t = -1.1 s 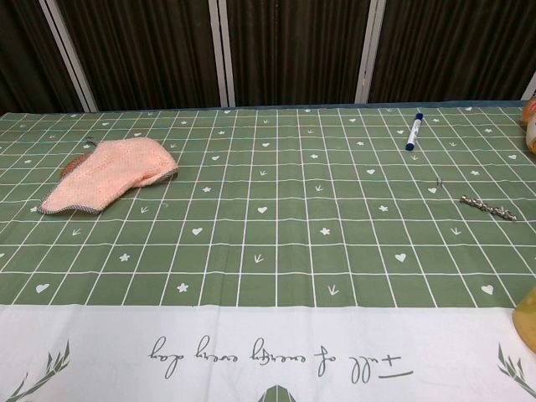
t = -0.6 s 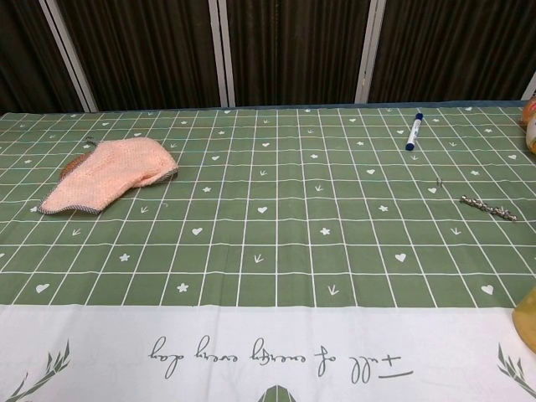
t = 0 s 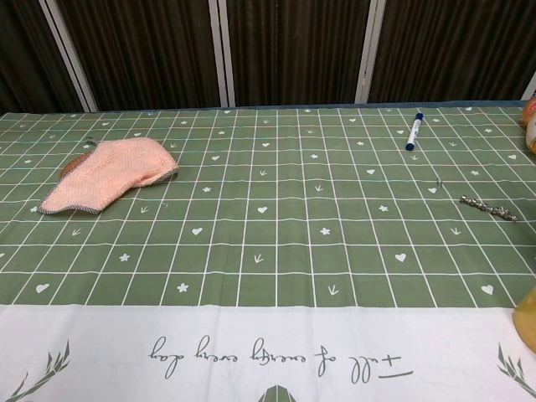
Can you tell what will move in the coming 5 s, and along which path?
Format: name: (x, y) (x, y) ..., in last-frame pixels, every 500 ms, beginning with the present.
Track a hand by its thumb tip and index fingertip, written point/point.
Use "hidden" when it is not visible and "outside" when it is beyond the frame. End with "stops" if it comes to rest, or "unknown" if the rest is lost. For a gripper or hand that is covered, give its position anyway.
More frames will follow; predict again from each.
silver beaded hair clip: (488, 209) (488, 209) (488, 209) (488, 209) (483, 206) (479, 205) (480, 206) (481, 205) (481, 205) (474, 202) (467, 194)
robot hand: outside (520, 212)/(518, 189) (515, 219)/(518, 198) (517, 219)/(519, 198) (511, 215)/(512, 196) (501, 215)/(504, 195) (503, 217)/(505, 199) (503, 214)/(505, 198) (501, 213)/(504, 201) (495, 208)/(499, 200) (490, 191)/(493, 185)

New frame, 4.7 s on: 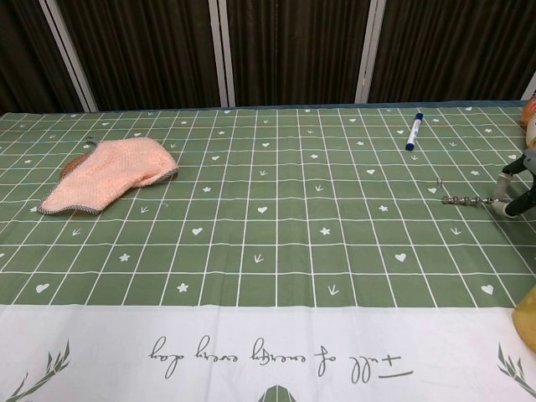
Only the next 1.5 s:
silver beaded hair clip: (470, 201) (466, 189) (462, 183) (459, 169)
robot hand: (492, 204)/(495, 198) (488, 183)/(492, 177) (477, 165)/(481, 159) (472, 151)/(475, 146)

